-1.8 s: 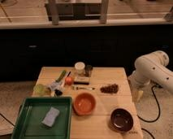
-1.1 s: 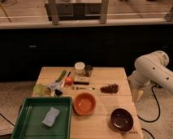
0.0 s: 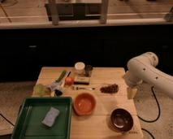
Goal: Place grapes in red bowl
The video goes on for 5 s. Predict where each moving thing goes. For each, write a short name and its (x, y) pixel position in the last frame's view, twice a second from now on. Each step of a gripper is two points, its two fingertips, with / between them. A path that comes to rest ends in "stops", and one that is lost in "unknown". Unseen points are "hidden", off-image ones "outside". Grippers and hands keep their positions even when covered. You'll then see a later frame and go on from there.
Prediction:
robot's right gripper: (130, 98)/(123, 80) (128, 97)/(121, 79) (126, 96)/(120, 78) (125, 95)/(118, 78) (123, 94)/(117, 77) (122, 95)/(116, 78) (120, 96)/(115, 79) (119, 97)/(114, 81) (118, 97)/(113, 82) (117, 98)/(112, 83) (117, 98)/(112, 83)

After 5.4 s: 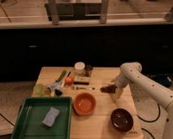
bunch of dark red grapes: (110, 89) (110, 89) (109, 90) (110, 91) (111, 92) (112, 92) (114, 92) (115, 91) (116, 92) (118, 94) (117, 97)
robot's right gripper: (117, 98)/(112, 84) (117, 98)/(112, 85) (115, 95)/(113, 89) (115, 92)/(115, 90) (116, 91)/(116, 89) (117, 89)/(116, 88) (118, 88)/(117, 86) (118, 89)/(117, 87) (119, 90)/(118, 88) (120, 92)/(119, 90) (120, 94)/(119, 92)

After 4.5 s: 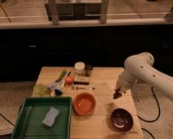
bunch of dark red grapes: (118, 94) (117, 97) (116, 99) (115, 102) (114, 105) (114, 108) (114, 109) (114, 110) stops
robot's right gripper: (120, 92)/(119, 90) (120, 94)/(119, 92) (118, 96)/(117, 94) (118, 100)/(116, 98) (119, 104)/(117, 102) (117, 106)/(115, 105) (119, 108)/(117, 106) (119, 110)/(117, 108) (119, 111)/(117, 109) (120, 112)/(118, 111) (122, 112)/(120, 111)

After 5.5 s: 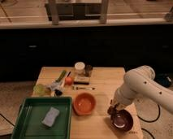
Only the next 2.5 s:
bunch of dark red grapes: (113, 110) (108, 105) (102, 99) (94, 97) (89, 98) (86, 99)
robot's right gripper: (117, 109)/(115, 107) (113, 104)/(110, 103) (104, 98)/(102, 97) (96, 96)/(93, 95) (91, 96)/(88, 95) (87, 97)/(84, 97)

